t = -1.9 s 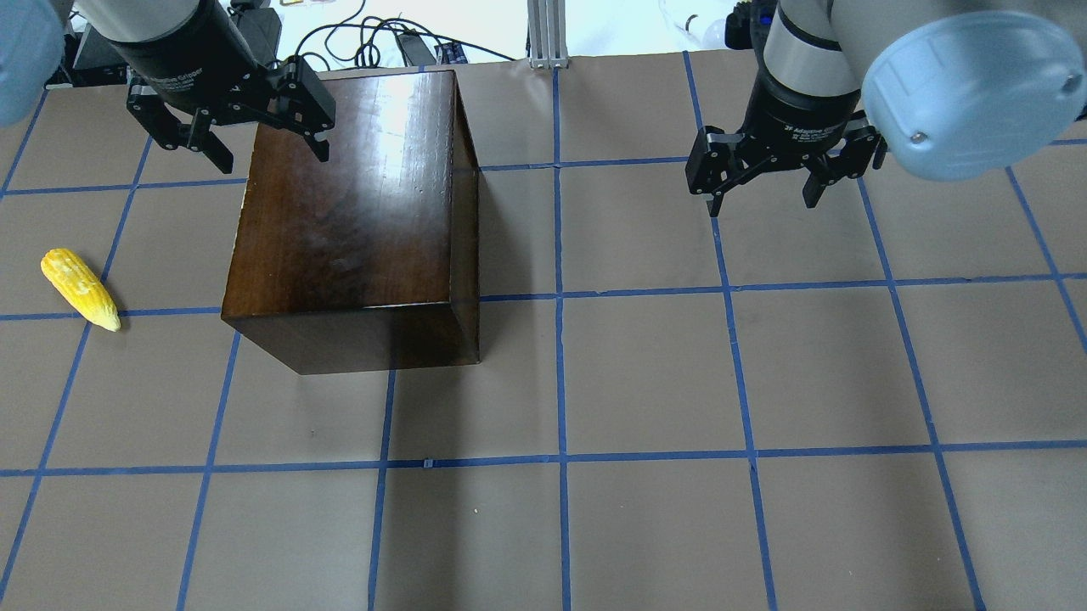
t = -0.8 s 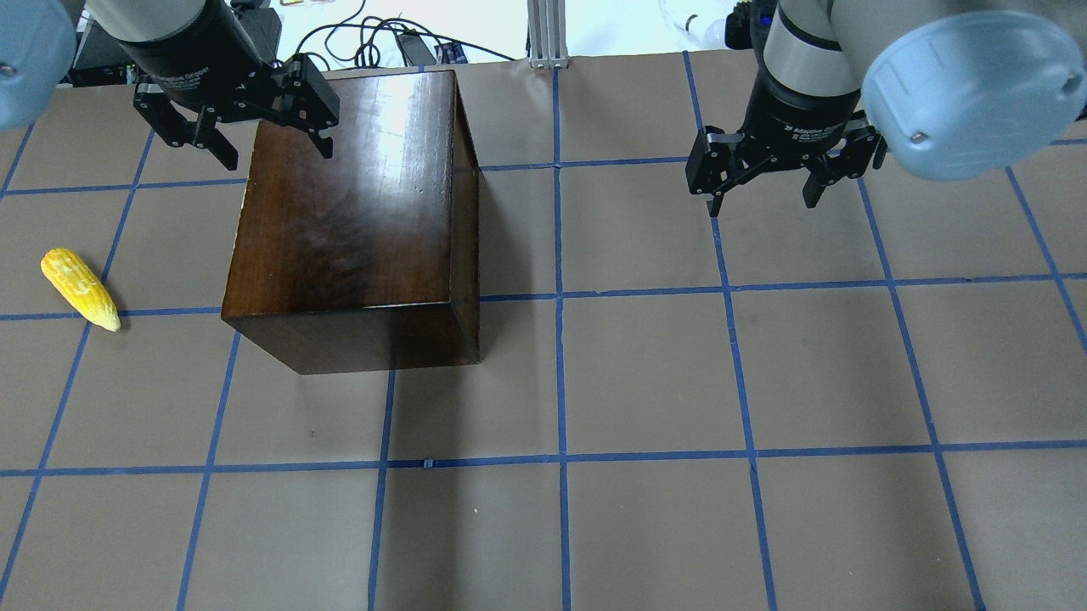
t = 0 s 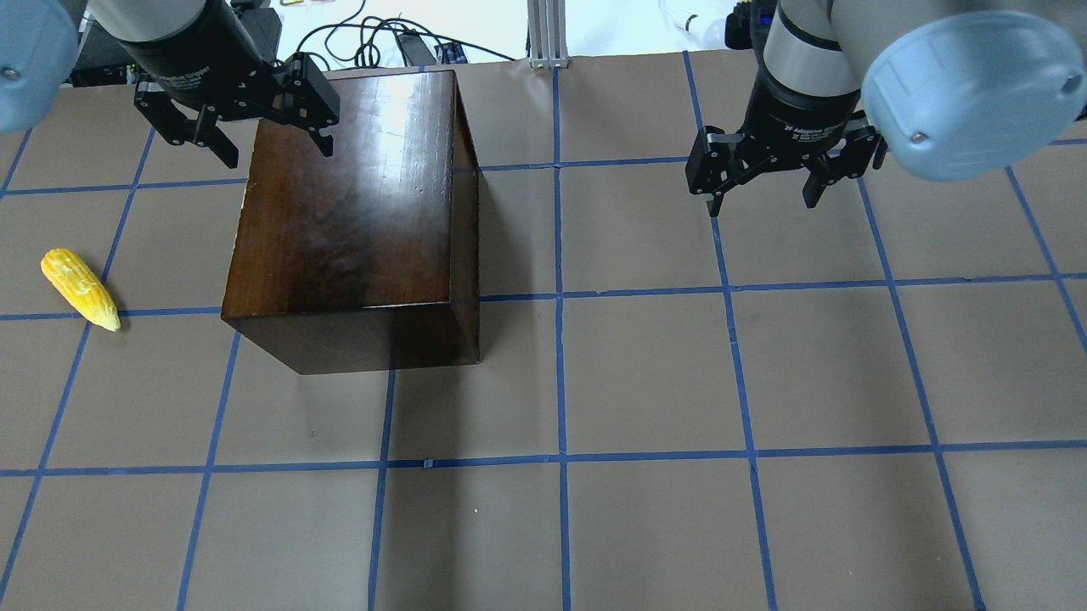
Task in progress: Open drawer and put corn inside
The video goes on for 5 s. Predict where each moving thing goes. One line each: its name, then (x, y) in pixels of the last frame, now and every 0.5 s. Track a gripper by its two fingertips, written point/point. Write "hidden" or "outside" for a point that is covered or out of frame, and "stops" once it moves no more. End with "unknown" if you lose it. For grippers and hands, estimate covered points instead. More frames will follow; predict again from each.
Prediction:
robot's left gripper: (241, 161)/(327, 150) (243, 180)/(329, 168) (219, 166)/(308, 153) (202, 157)/(282, 145) (136, 159)/(206, 151) (149, 188)/(209, 179) (162, 210)/(214, 198) (181, 215)/(229, 202) (201, 223)/(245, 209) (205, 228)/(249, 215) (211, 233)/(254, 220)

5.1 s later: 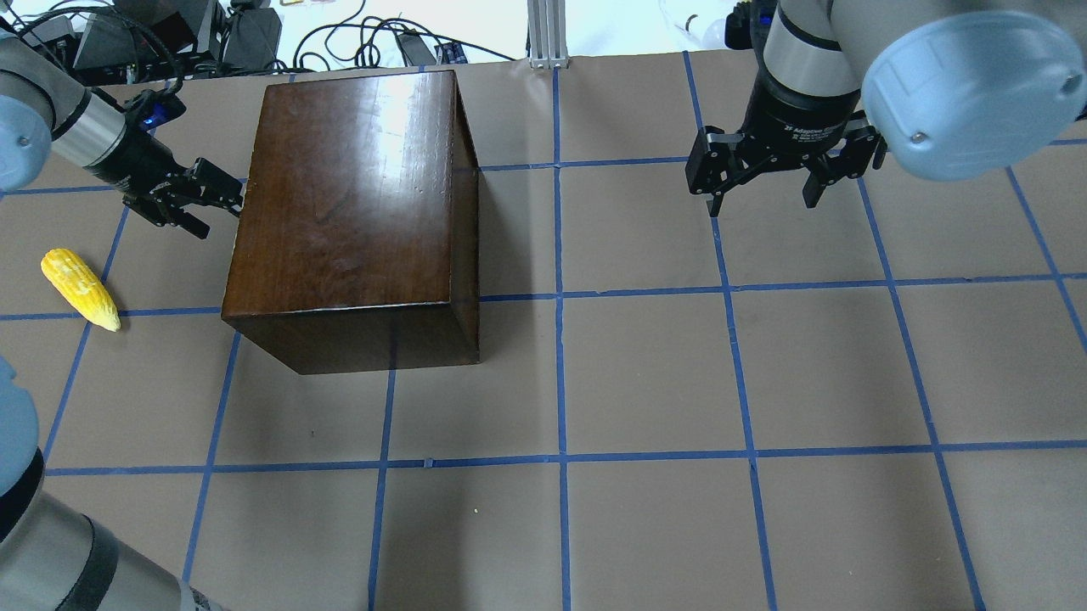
wooden drawer with white handle: hidden hidden (278, 221) (274, 221) (261, 222) (245, 223) (232, 224) (223, 225) (210, 228) (203, 230) (197, 231)
robot's left gripper: (211, 234)/(254, 220) (212, 235)/(255, 221) (206, 232)/(251, 217) (200, 232)/(245, 216) (192, 235)/(239, 221) (179, 237)/(227, 224) (165, 238)/(214, 224) (149, 242)/(197, 227) (138, 244)/(184, 231) (133, 243)/(178, 232) (122, 246)/(166, 235)

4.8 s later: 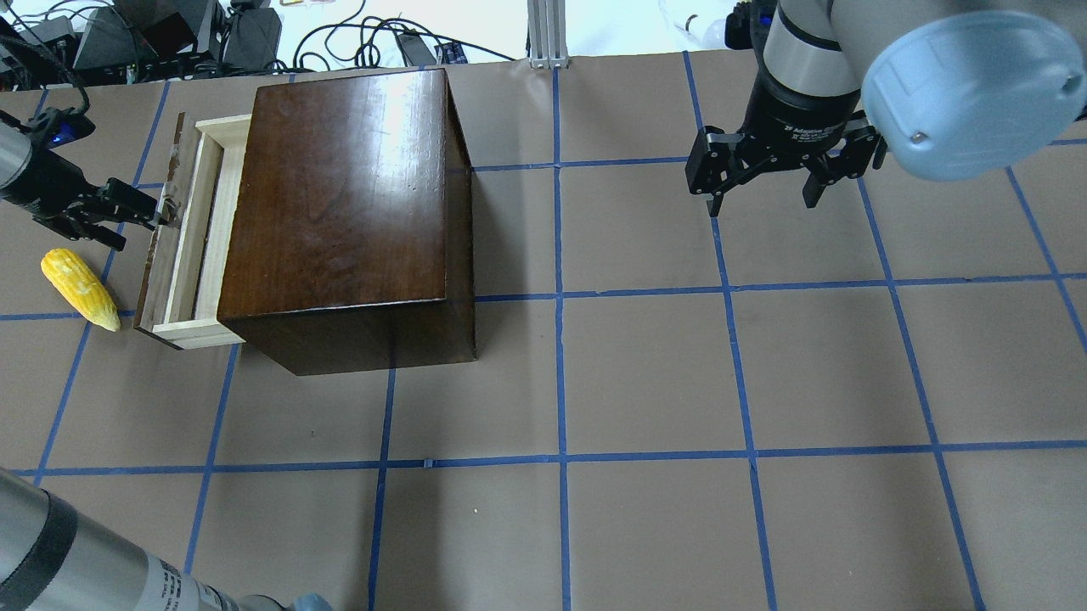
yellow corn cob: (80, 287) (80, 287) (80, 287) (80, 287) (80, 287) (80, 288) (79, 291) (78, 293) (74, 292) (65, 283) (57, 258)
robot's left gripper: (126, 245)/(170, 234) (117, 246)/(161, 234) (101, 238)/(147, 226) (39, 228)/(91, 217) (27, 247)/(83, 231) (27, 273)/(81, 256) (40, 283)/(92, 266) (50, 287)/(96, 272) (67, 285)/(89, 277) (64, 277)/(80, 272) (47, 254)/(63, 250)

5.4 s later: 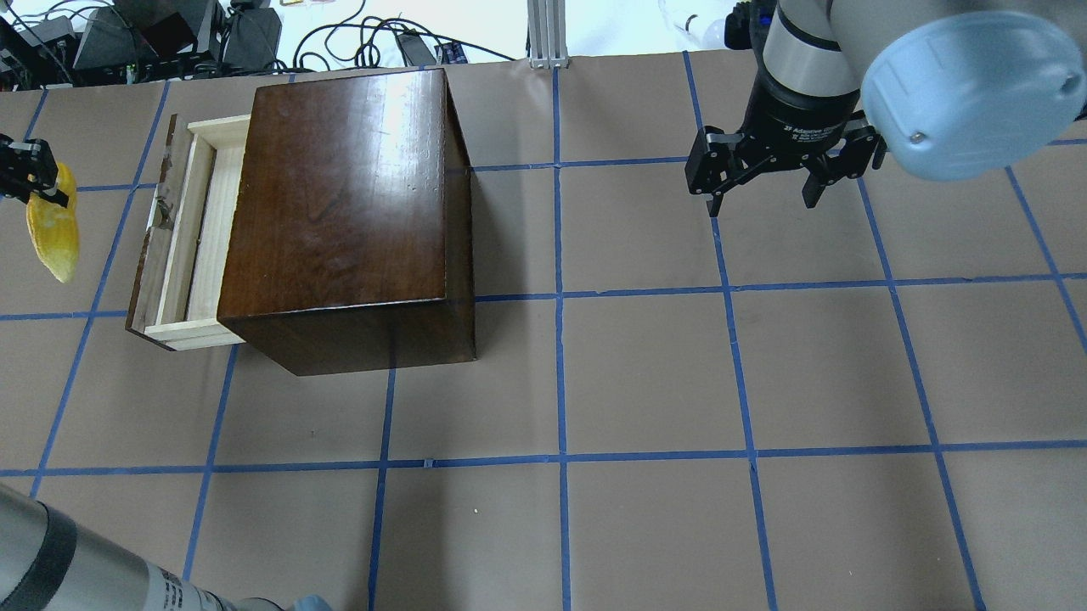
yellow corn cob: (53, 221) (112, 201) (168, 185) (189, 210) (207, 230) stops
robot's left gripper: (47, 214)/(63, 210) (119, 165)/(135, 164) (177, 175)/(192, 177) (195, 195)/(209, 198) (185, 194)/(220, 199) (159, 169)/(213, 177) (166, 124)/(232, 131) (237, 127)/(314, 130) (250, 178)/(339, 178) (233, 164)/(323, 161) (224, 158)/(313, 156)

